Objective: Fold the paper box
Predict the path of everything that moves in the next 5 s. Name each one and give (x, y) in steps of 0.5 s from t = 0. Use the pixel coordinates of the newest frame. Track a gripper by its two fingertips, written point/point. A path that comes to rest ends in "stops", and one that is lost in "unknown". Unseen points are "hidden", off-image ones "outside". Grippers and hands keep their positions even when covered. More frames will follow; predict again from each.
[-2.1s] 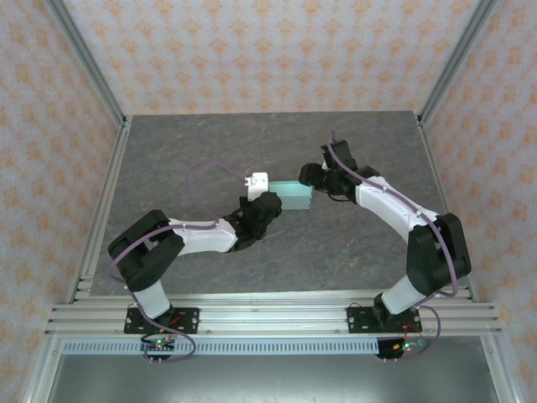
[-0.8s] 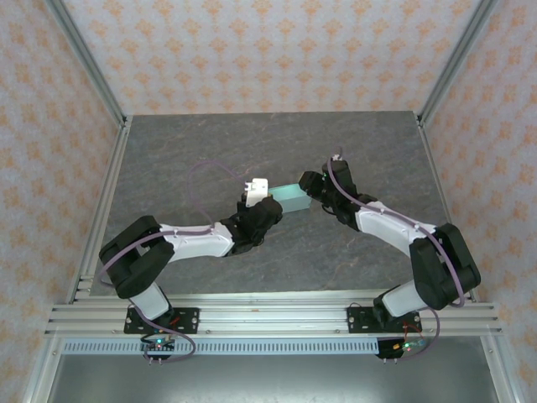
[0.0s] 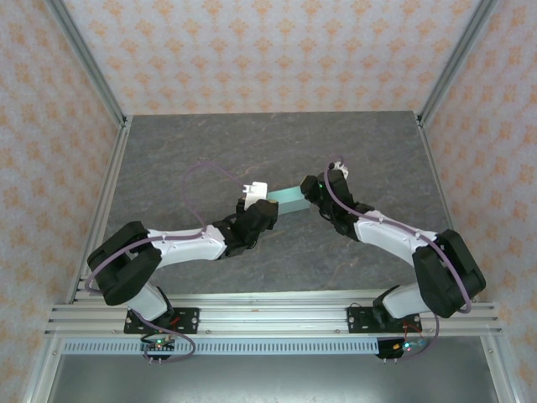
robot's left gripper: (252, 200)/(271, 202) (254, 203)/(275, 207) (255, 204)/(276, 208) (259, 205)/(282, 210) (253, 199)/(278, 203) (248, 196)/(266, 193) (254, 198)/(269, 195) (257, 199)/(272, 198) (259, 202)/(274, 201) (261, 203)/(275, 202) (264, 203)/(274, 203)

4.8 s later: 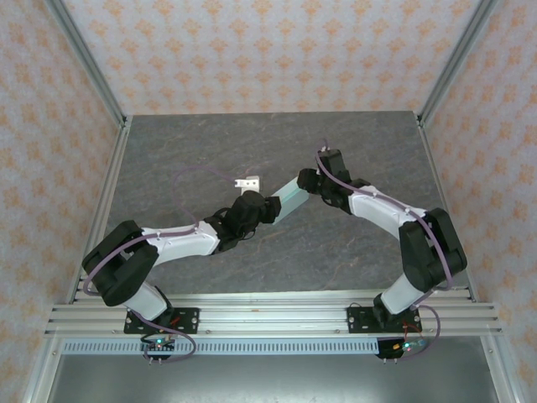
robot's left gripper: (263, 202)/(275, 202) (266, 203)/(274, 202) (264, 199)/(275, 198) (254, 200)/(274, 197) (259, 210)/(273, 204) (266, 209)/(271, 206) (260, 197)/(264, 195) stops
robot's right gripper: (304, 180)/(315, 182) (305, 182)/(313, 184) (307, 180)/(313, 182) (306, 182)/(312, 185) (306, 183)/(312, 186) (308, 183)/(314, 186) (307, 187)/(313, 190) (307, 190)/(317, 194) (308, 190)/(312, 192) stops

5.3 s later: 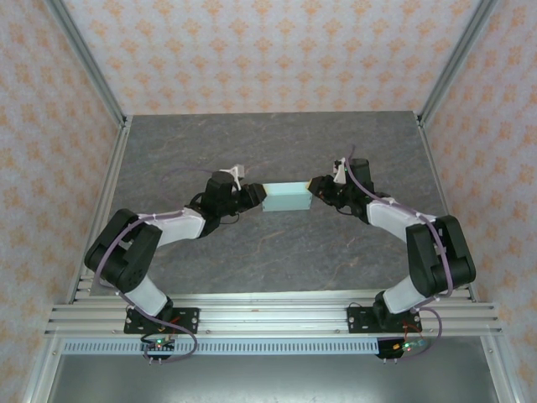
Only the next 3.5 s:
light blue paper box: (287, 196) (285, 203) (283, 210) (282, 214) (282, 205) (283, 200) stops
robot's left gripper: (260, 195)/(266, 192) (262, 210)/(269, 209) (251, 230)/(262, 230) (254, 219)/(268, 216) (253, 193)/(268, 189) (188, 175)/(219, 170) (152, 182)/(183, 176) (158, 195)/(187, 191)
robot's right gripper: (309, 187)/(312, 190) (309, 201)/(313, 203) (309, 218)/(318, 220) (300, 209)/(311, 213) (299, 183)/(311, 188) (351, 163)/(382, 170) (373, 192)/(403, 202) (367, 185)/(394, 193)

